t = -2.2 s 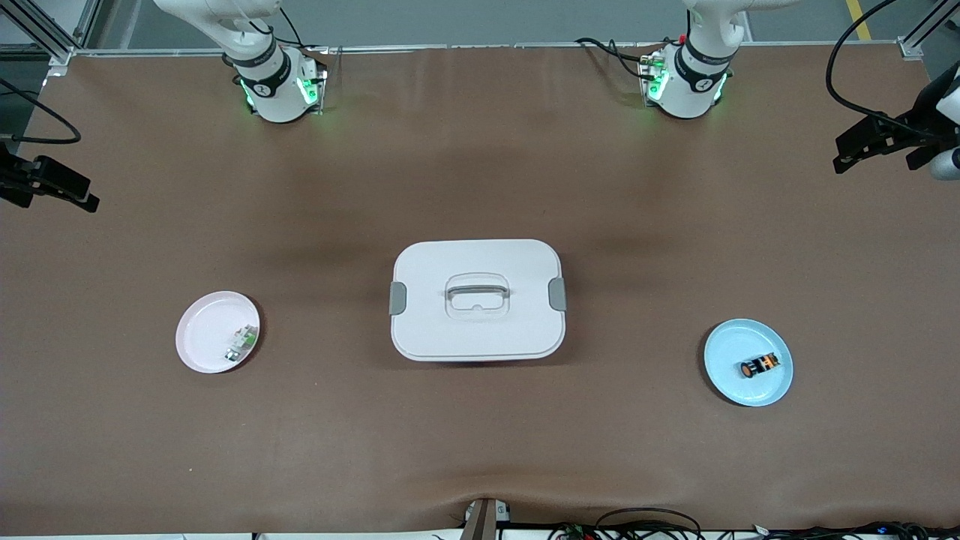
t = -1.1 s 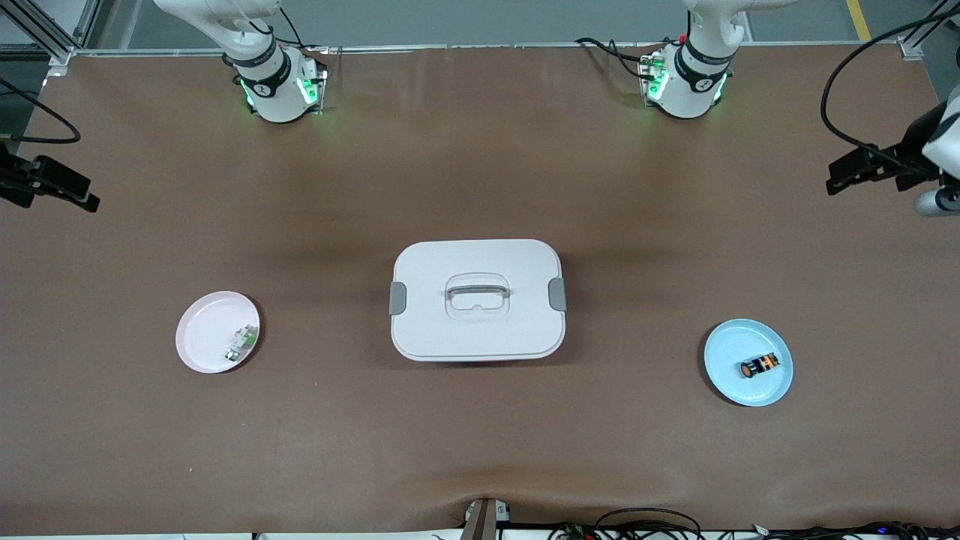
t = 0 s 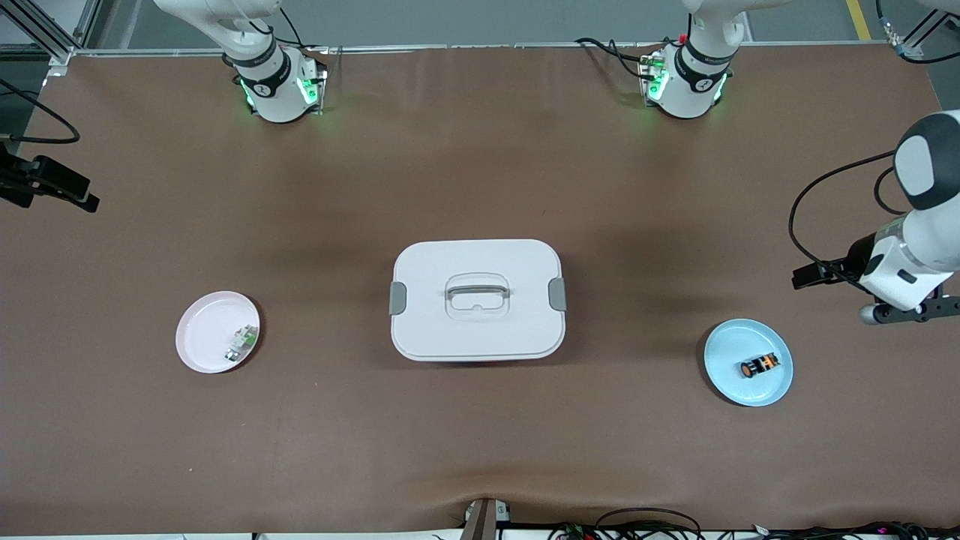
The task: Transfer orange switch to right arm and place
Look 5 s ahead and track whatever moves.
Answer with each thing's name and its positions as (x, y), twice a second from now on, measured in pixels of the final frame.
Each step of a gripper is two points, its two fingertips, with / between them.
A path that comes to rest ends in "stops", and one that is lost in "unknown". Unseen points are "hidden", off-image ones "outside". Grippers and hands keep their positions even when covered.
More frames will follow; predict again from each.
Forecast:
orange and black switch: (759, 365) (759, 365) (759, 365) (759, 365) (759, 365) (759, 365) (759, 365) (759, 365) (759, 365) (750, 352) (736, 339)
robot's left gripper: (797, 284)/(846, 278) (785, 316)/(829, 308) (777, 334)/(819, 325) (773, 345)/(814, 336) (767, 352)/(805, 342) (764, 363)/(797, 346) (755, 370)/(789, 353) (750, 377)/(783, 361) (749, 376)/(775, 363) (749, 373)/(774, 361) (728, 348)/(755, 333)

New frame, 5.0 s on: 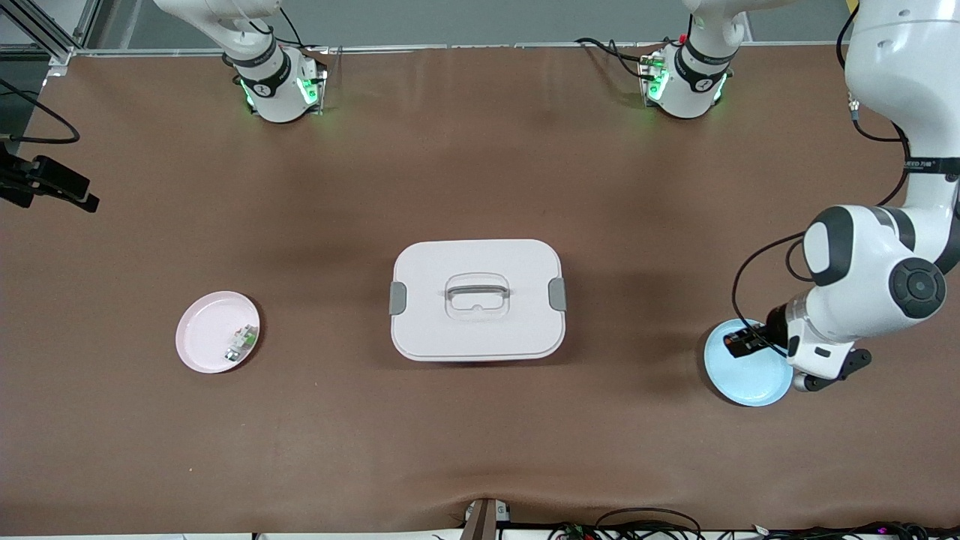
orange and black switch: (741, 341) (686, 320) (629, 300) (563, 276) (521, 263) (488, 244) (457, 224) (435, 205) (424, 196) (421, 194) (417, 192)
robot's left gripper: (732, 350)/(760, 336) (680, 331)/(705, 311) (622, 316)/(643, 290) (555, 290)/(575, 262) (517, 281)/(536, 252) (479, 265)/(497, 233) (452, 246)/(466, 212) (432, 229)/(444, 194) (421, 220)/(434, 185) (413, 217)/(425, 183) (412, 218)/(424, 183)
robot's right gripper: (33, 202)/(94, 206) (28, 201)/(89, 206) (28, 201)/(89, 206) (25, 201)/(87, 205) (43, 197)/(103, 200) (87, 198)/(134, 194) (194, 214)/(222, 208) (345, 179)/(382, 166) (377, 200)/(414, 191) (387, 204)/(422, 200) (405, 190)/(439, 189)

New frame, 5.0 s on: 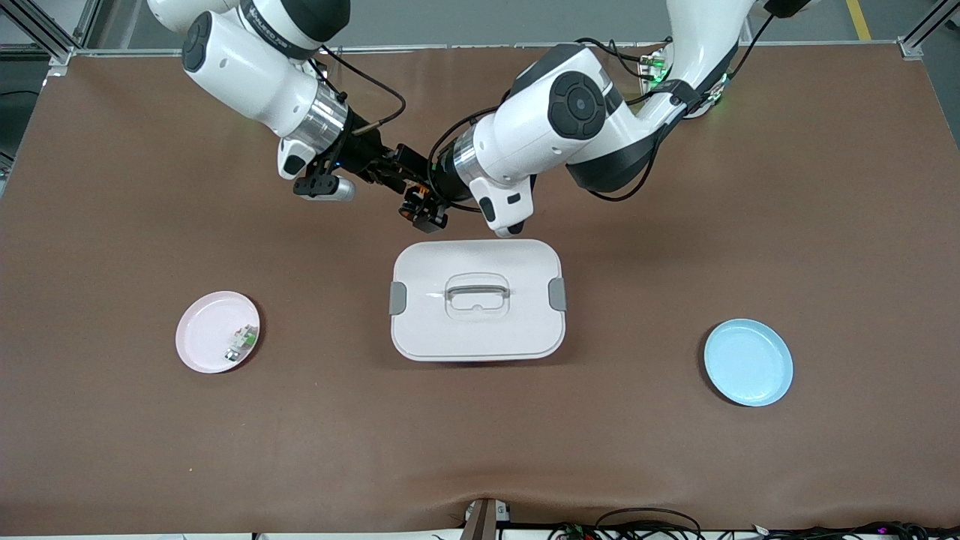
orange and black switch: (417, 192) (415, 192) (415, 192) (415, 192) (414, 194) (413, 195) (412, 198) (407, 203) (372, 215) (296, 243) (224, 283)
robot's left gripper: (412, 218)/(424, 183) (410, 216)/(423, 182) (410, 216)/(422, 181) (410, 216)/(422, 181) (410, 216)/(422, 181) (410, 216)/(422, 181) (405, 217)/(422, 171) (407, 219)/(423, 173) (409, 222)/(425, 175) (429, 239)/(443, 191) (500, 271)/(512, 222)
robot's right gripper: (406, 189)/(439, 189) (407, 189)/(440, 189) (420, 192)/(436, 192) (420, 192)/(436, 192) (420, 192)/(435, 192) (420, 192)/(435, 192) (421, 191)/(436, 191) (420, 193)/(436, 189) (371, 211)/(390, 200) (281, 253)/(297, 235) (204, 298)/(211, 278)

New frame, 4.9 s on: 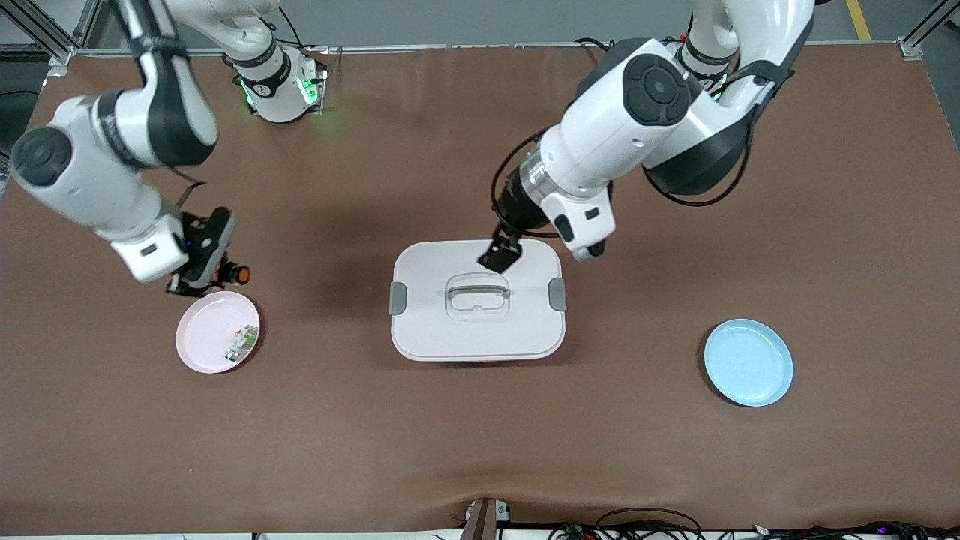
orange and black switch: (233, 273) (195, 315) (204, 329) (206, 334) stops
robot's left gripper: (483, 262)/(495, 213) (568, 299)/(583, 250) (667, 330)/(687, 285) (721, 327)/(756, 293) (787, 305)/(834, 281) (820, 273)/(874, 259) (850, 250)/(912, 243) (865, 234)/(932, 226) (870, 221)/(939, 213) (855, 197)/(926, 190) (845, 185)/(915, 179)
robot's right gripper: (218, 288)/(228, 268) (185, 328)/(191, 309) (195, 343)/(201, 326) (191, 343)/(199, 326) (198, 345)/(206, 328) (198, 346)/(208, 326) (179, 353)/(197, 315) (115, 334)/(151, 297) (56, 305)/(113, 291) (25, 290)/(84, 291) (13, 241)/(72, 242)

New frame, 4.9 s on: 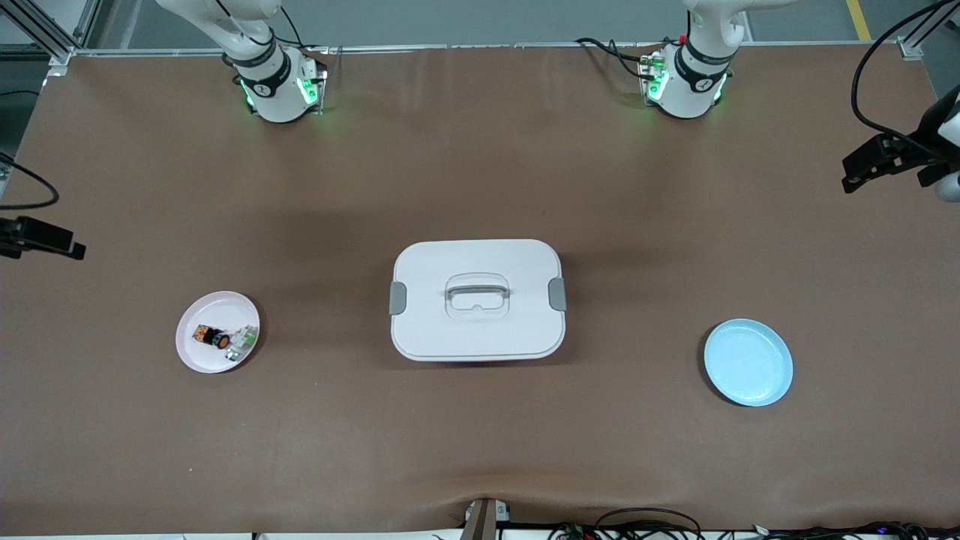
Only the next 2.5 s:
robot's left gripper: (847, 188)/(917, 182) (835, 178)/(904, 173) (821, 166)/(888, 163) stops
robot's right gripper: (22, 252)/(80, 253) (10, 217)/(70, 217) (8, 210)/(70, 210) (15, 195)/(77, 195) stops

